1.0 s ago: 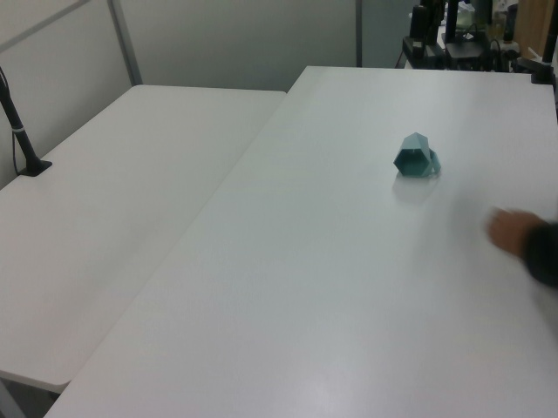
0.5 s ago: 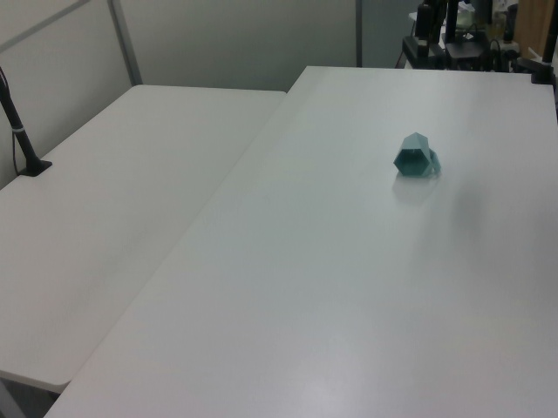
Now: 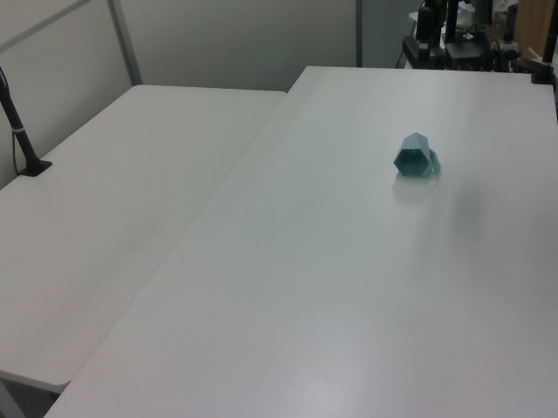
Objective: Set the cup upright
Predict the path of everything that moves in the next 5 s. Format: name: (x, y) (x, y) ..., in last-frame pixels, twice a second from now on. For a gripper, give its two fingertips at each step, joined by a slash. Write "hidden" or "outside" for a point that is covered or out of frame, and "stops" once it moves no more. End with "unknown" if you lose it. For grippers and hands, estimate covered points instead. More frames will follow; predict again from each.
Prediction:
teal hexagonal mug: (416, 156) (416, 156) (416, 156) (416, 156) (416, 156) (416, 156) (416, 156) (413, 155) (409, 151) (392, 146) (386, 160)
gripper: (433, 46)/(423, 58) (416, 81)/(409, 112) (400, 126)/(397, 164) (404, 131)/(397, 168) (415, 133)/(407, 168) (418, 130)/(410, 163) (418, 136)/(412, 157) (414, 138)/(412, 145) (411, 136)/(410, 139) (399, 133)/(397, 137) (392, 154)/(390, 157)

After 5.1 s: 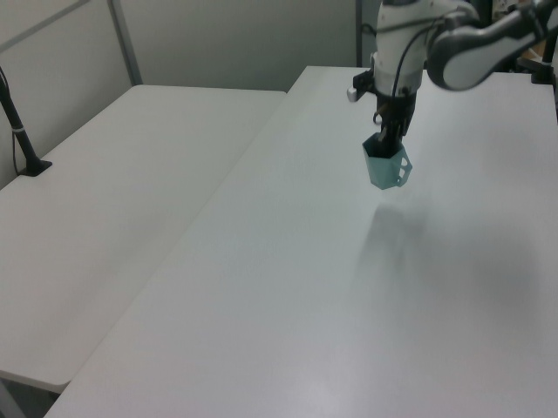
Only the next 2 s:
teal hexagonal mug: (385, 161) (378, 165) (377, 179) stops
gripper: (392, 154)/(390, 156) (385, 162)/(383, 163) (385, 176)/(382, 178) (389, 173)/(379, 179) (391, 147)/(368, 160)

